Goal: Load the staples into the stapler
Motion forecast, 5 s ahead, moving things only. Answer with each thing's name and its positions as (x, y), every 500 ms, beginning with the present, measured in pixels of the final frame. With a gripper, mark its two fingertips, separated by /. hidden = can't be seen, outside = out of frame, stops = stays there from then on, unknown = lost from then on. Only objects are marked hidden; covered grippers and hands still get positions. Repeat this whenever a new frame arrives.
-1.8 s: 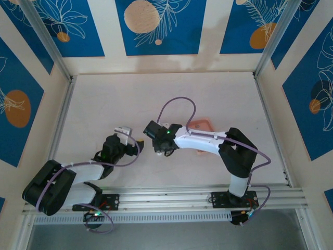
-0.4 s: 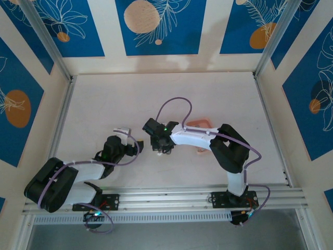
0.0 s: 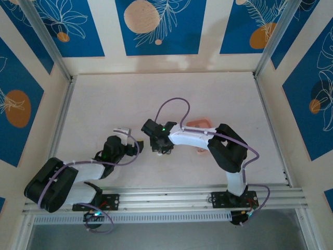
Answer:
robot's left gripper: (125, 137)/(141, 140) (125, 137)/(141, 140) (125, 137)/(141, 140) (125, 137)/(141, 140) (127, 137)/(141, 141) (134, 139)/(145, 140) (139, 146)/(146, 144) (152, 147)/(157, 145) (156, 147)/(159, 146) stops
robot's right gripper: (158, 147)/(161, 146) (158, 147)/(161, 147) (158, 147)/(161, 147) (157, 147)/(161, 147) (156, 145)/(160, 145) (167, 140)/(172, 140) (177, 146)/(183, 147) (178, 150)/(184, 150) stops

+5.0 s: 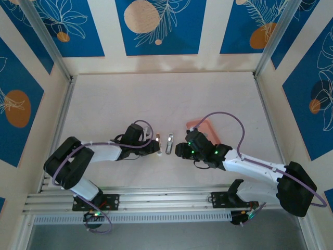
robot's left gripper: (157, 149)/(160, 148) (158, 150)/(161, 149) (158, 150)/(161, 149) (159, 149)/(161, 149) (159, 149)/(160, 148) (158, 149)/(161, 147) (149, 143)/(154, 142) (130, 144)/(139, 143) (127, 141)/(136, 140) stops
robot's right gripper: (177, 149)/(183, 150) (177, 149)/(183, 150) (178, 150)/(184, 150) (178, 150)/(184, 150) (178, 150)/(184, 150) (178, 150)/(183, 151) (172, 148)/(178, 149) (161, 145)/(167, 145) (160, 148)/(165, 147) (159, 148)/(164, 148) (158, 147)/(162, 147)

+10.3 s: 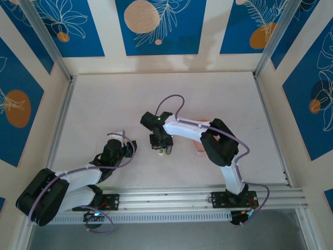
robot's right gripper: (160, 148)/(162, 148) (161, 148)/(162, 147) (159, 146)/(160, 145) (178, 152)/(180, 152) (185, 156)/(186, 155) (183, 159)/(185, 158) (182, 161)/(184, 160) (178, 161)/(180, 161) (176, 162)/(179, 161) (175, 163)/(177, 162) (178, 161)/(179, 161)

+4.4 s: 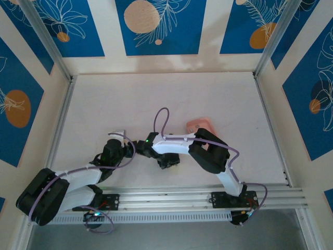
robot's right gripper: (175, 163)/(177, 162) (176, 162)/(177, 161) (188, 162)/(189, 161) (187, 164)/(189, 163) (185, 165)/(187, 164) (179, 166)/(182, 165) (171, 165)/(175, 163) (174, 163)/(180, 161) (176, 165)/(183, 164) (178, 167)/(183, 166) (179, 166)/(182, 165)

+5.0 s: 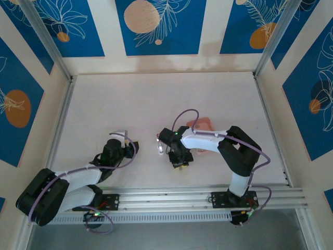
robot's left gripper: (126, 141)/(136, 142) (126, 141)/(136, 141) (126, 141)/(136, 141) (126, 141)/(136, 142) (126, 141)/(136, 142) (126, 141)/(136, 142) (128, 140)/(137, 141) (136, 127)/(147, 130) (155, 124)/(164, 128) (161, 135)/(169, 140) (162, 144)/(169, 150)
robot's right gripper: (179, 166)/(182, 165) (177, 156)/(179, 156) (163, 148)/(165, 147) (159, 144)/(162, 144) (160, 145)/(162, 145) (160, 147)/(162, 146) (160, 150)/(165, 148) (170, 137)/(177, 137) (175, 139)/(182, 138) stops

